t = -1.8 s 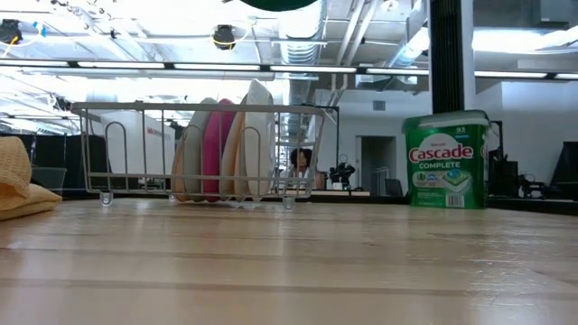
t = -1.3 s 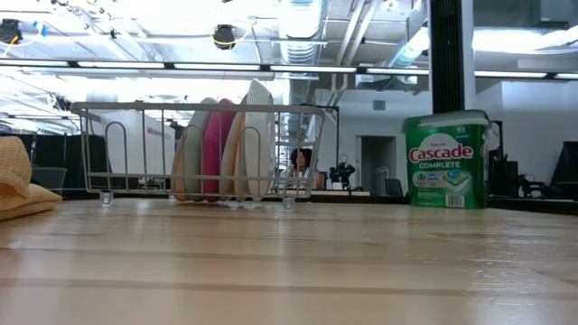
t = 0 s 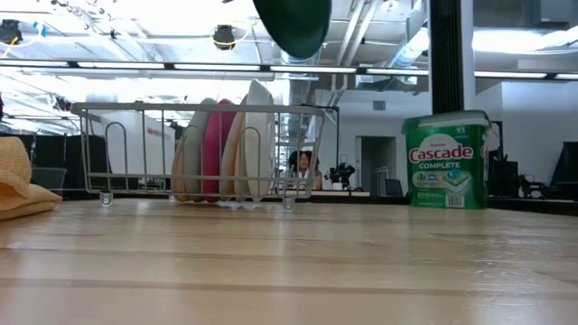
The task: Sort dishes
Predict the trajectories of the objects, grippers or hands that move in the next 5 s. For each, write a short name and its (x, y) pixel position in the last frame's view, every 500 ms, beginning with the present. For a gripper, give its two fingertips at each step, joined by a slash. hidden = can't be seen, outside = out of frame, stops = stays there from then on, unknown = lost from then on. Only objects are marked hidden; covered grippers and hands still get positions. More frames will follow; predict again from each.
dark green plate: (292, 4) (284, 32) (300, 42) (295, 54) (291, 61) (307, 66) (307, 71) (295, 75) (304, 56) (299, 57) (299, 56)
robot's left gripper: outside outside outside outside (304, 3)/(303, 4) (320, 15)/(319, 16) (326, 18)/(325, 19) (316, 31)/(315, 31) (323, 5)/(322, 6) (312, 2)/(311, 2) outside
robot's right gripper: outside outside outside outside outside outside outside outside outside outside outside/(413, 3)

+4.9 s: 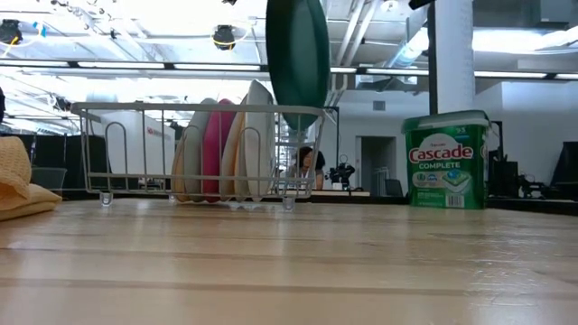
dark green plate: (298, 54) (302, 64) (310, 52) (299, 67) (302, 109) (303, 117) (304, 125) (304, 131) stops
robot's left gripper: outside outside outside (293, 0)/(293, 1) (311, 53)/(311, 53) (317, 77)/(315, 80) (319, 45)/(307, 60) (309, 5)/(299, 17) outside outside outside
robot's right gripper: (415, 0)/(414, 5) (413, 13)/(411, 16) (416, 13)/(412, 18) (407, 25)/(404, 25) (392, 31)/(395, 32) (393, 30)/(395, 31) (393, 30)/(395, 31) (394, 31)/(396, 32) outside outside outside

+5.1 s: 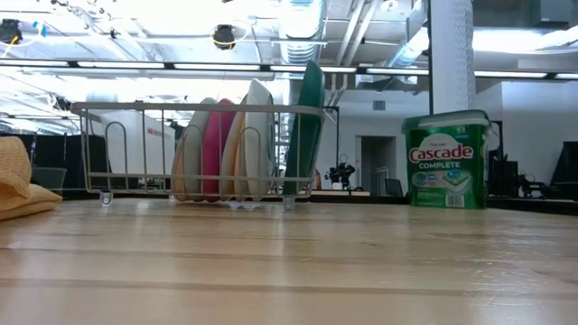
robot's left gripper: outside (166, 12)/(170, 6) (163, 14)/(159, 1) outside (113, 12)/(113, 12) (99, 9)/(99, 9) (99, 30)/(99, 30) (100, 46)/(100, 46) (107, 53)/(107, 53) stops
robot's right gripper: outside outside outside outside outside (500, 34)/(500, 35) (477, 66)/(477, 66) (450, 85)/(450, 85) (447, 79)/(447, 79) (444, 86)/(444, 86) (452, 87)/(452, 87)

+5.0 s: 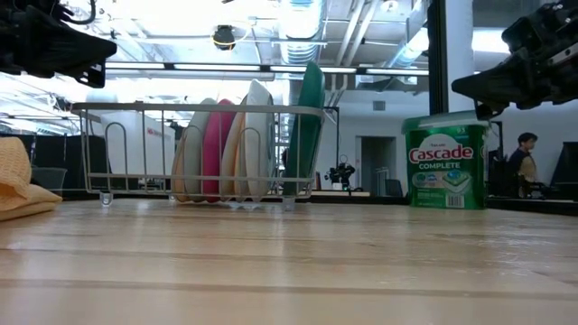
robot's left gripper: (109, 55)/(109, 55) (119, 55)/(119, 55) (124, 64)/(124, 64) (125, 70)/(125, 70) (132, 75)/(132, 75) stops
robot's right gripper: (452, 88)/(452, 88) (452, 84)/(452, 84) (460, 82)/(460, 82) (464, 85)/(464, 85) (461, 100)/(461, 100) (464, 84)/(464, 84) (473, 66)/(473, 66) (466, 73)/(466, 73) stops

